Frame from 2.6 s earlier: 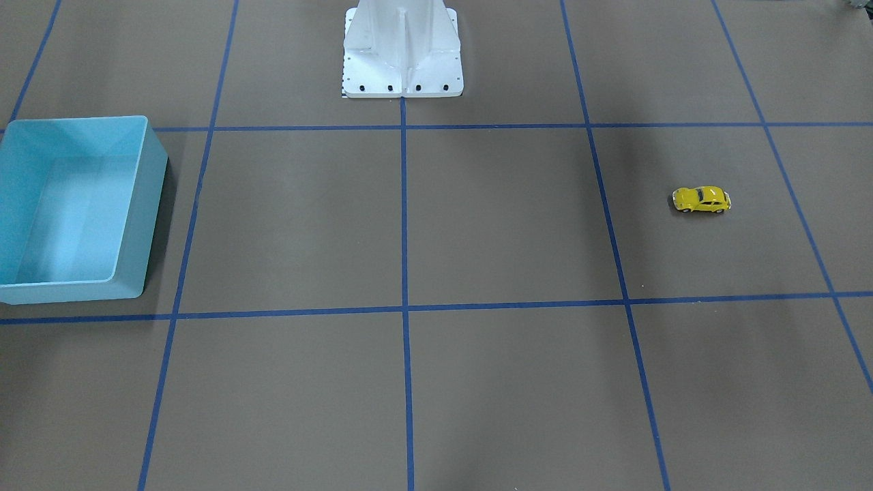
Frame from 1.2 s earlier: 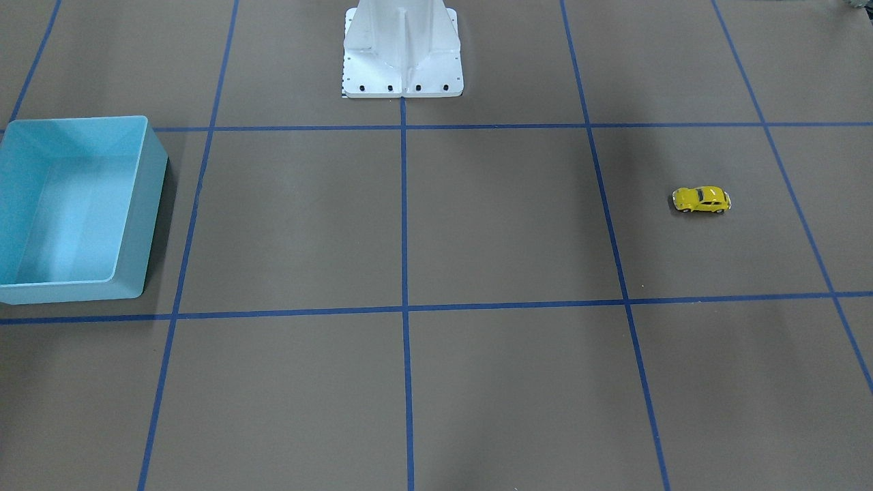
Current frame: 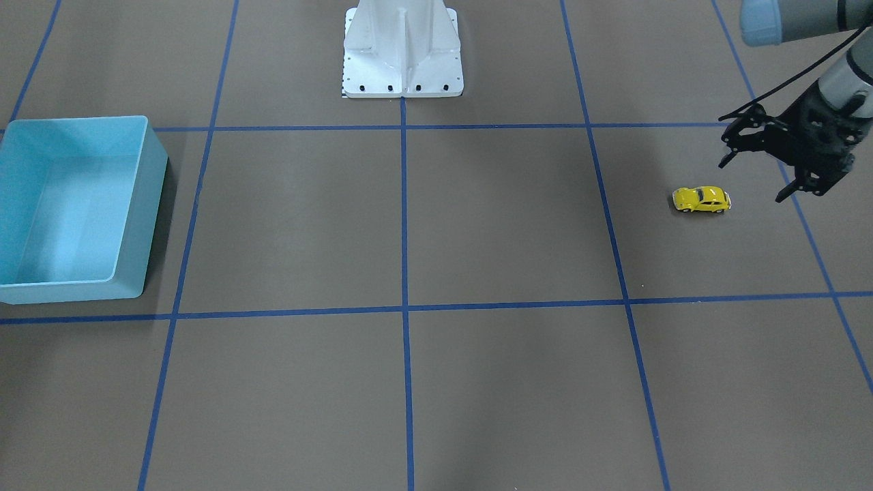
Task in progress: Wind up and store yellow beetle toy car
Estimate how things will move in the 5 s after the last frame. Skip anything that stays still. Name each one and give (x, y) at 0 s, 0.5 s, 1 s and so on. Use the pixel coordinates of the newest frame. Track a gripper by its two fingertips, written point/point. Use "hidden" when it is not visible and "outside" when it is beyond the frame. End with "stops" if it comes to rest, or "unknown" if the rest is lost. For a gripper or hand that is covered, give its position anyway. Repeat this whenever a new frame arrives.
robot's left gripper: (763, 199)/(713, 167) (696, 194)/(659, 158) (699, 189)/(669, 151) (699, 178)/(675, 141) (693, 178)/(675, 141) (693, 184)/(680, 147) (690, 189)/(677, 152) (689, 199)/(676, 162) (691, 205)/(678, 168) (693, 208)/(680, 171) (697, 212)/(683, 175)

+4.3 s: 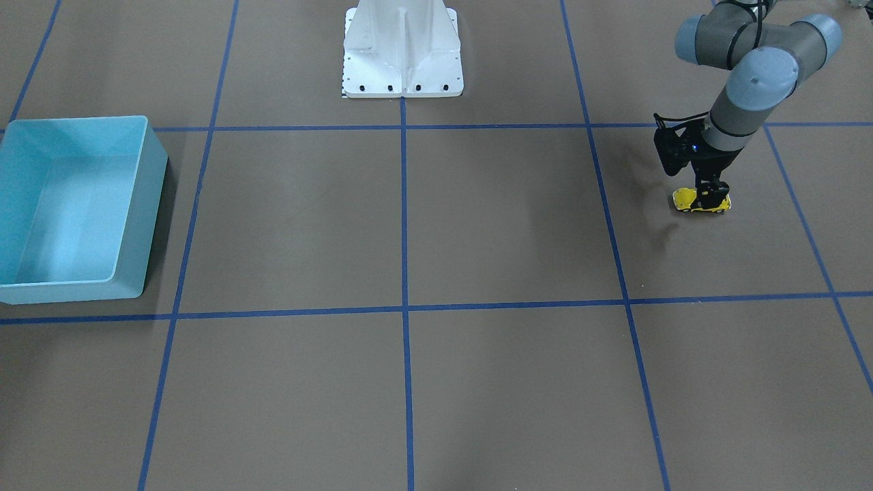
robot's left gripper: (692, 207)/(679, 170) (696, 210)/(682, 174) (697, 215)/(683, 179) (694, 220)/(680, 183) (694, 218)/(680, 182) (692, 215)/(682, 187) (688, 206)/(686, 200) (696, 207)/(694, 202) (702, 205)/(700, 200) (695, 203)/(694, 198) (690, 204)/(689, 199)

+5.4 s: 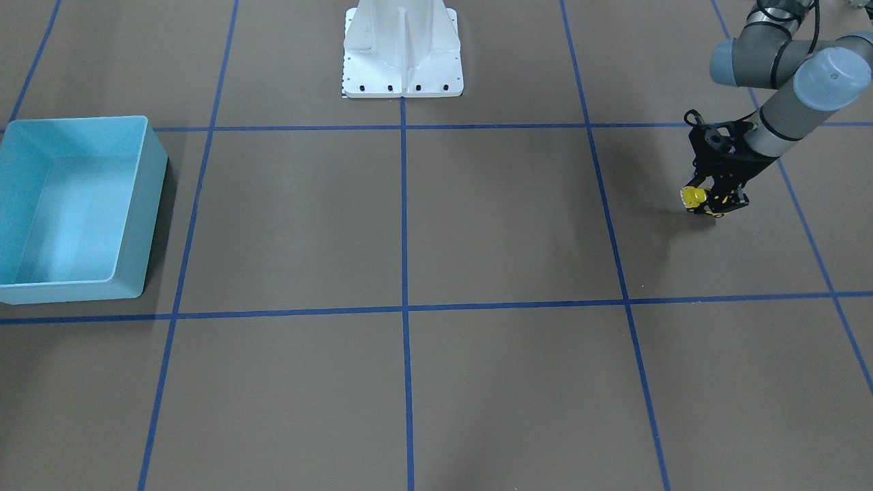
yellow beetle toy car: (704, 200) (707, 201) (710, 201) (713, 202) (714, 202) (714, 202) (716, 202) (722, 202) (727, 201) (733, 200) (738, 200)
robot's left gripper: (691, 205)/(689, 200) (692, 205)/(691, 200) (694, 206)/(692, 201) (696, 207)/(694, 202) (697, 207)/(695, 202) (697, 207)/(695, 202) (698, 207)/(696, 202) (704, 207)/(702, 202) (709, 207)/(707, 202) (714, 207)/(712, 202) (720, 207)/(718, 202)

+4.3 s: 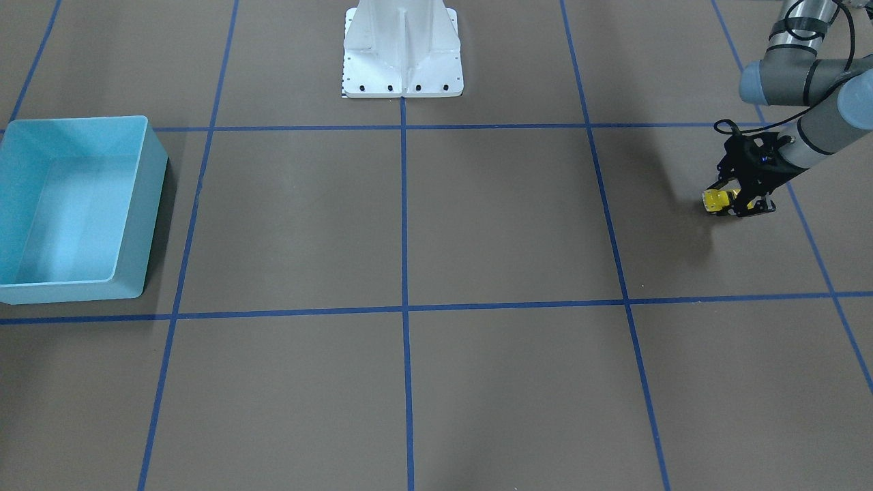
yellow beetle toy car: (731, 200) (736, 200) (742, 200) (749, 199) (754, 198) (748, 198) (742, 199) (691, 198) (595, 195) (499, 193) (477, 192)
robot's left gripper: (713, 207)/(711, 202) (718, 207)/(716, 202) (723, 207)/(721, 202) (731, 205)/(729, 200) (740, 204)/(738, 199) (746, 204)/(744, 199) (748, 206)/(745, 198) (762, 216)/(747, 179) (767, 217)/(750, 180) (766, 218)/(744, 181) (765, 223)/(732, 190)

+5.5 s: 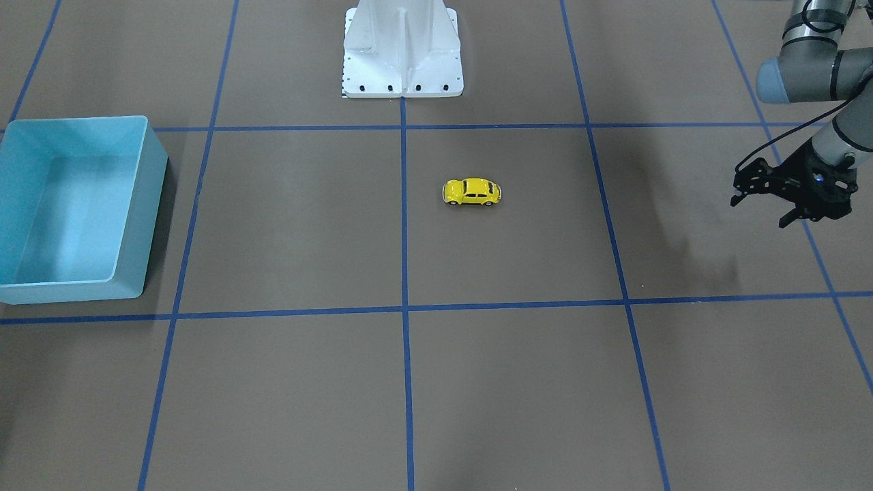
yellow beetle toy car: (472, 192) (472, 192) (472, 192) (472, 192) (472, 192) (472, 192) (472, 192) (472, 192) (472, 192) (472, 192) (447, 181)
robot's left gripper: (777, 224)/(732, 206) (802, 210)/(755, 206) (845, 182)/(799, 187) outside/(841, 175) outside/(859, 159) outside/(861, 144) outside/(865, 148) stops
robot's right gripper: outside outside (52, 322)/outside (191, 279)/(132, 311) (299, 228)/(254, 267) (363, 174)/(330, 213) (406, 142)/(384, 178) (434, 137)/(421, 173) (475, 168)/(466, 203) (476, 177)/(470, 211) (476, 181)/(471, 204)

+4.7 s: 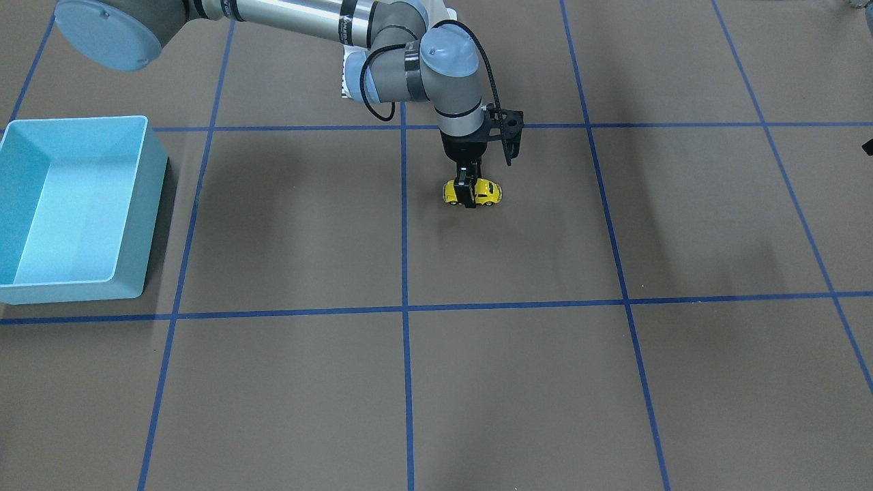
yellow beetle toy car: (472, 192) (425, 171) (377, 149) (310, 138) (193, 151) (86, 165) (47, 185) (61, 209) (84, 216) (94, 215) (94, 215)
robot's right gripper: (477, 177)/(471, 208) (474, 180)/(471, 196) (433, 143)/(429, 159) (313, 119)/(302, 136) (182, 114)/(168, 131) (85, 155)/(70, 174) (52, 174)/(39, 193) (62, 205)/(51, 224) (90, 202)/(81, 221) (85, 177)/(66, 216) (0, 152)/outside

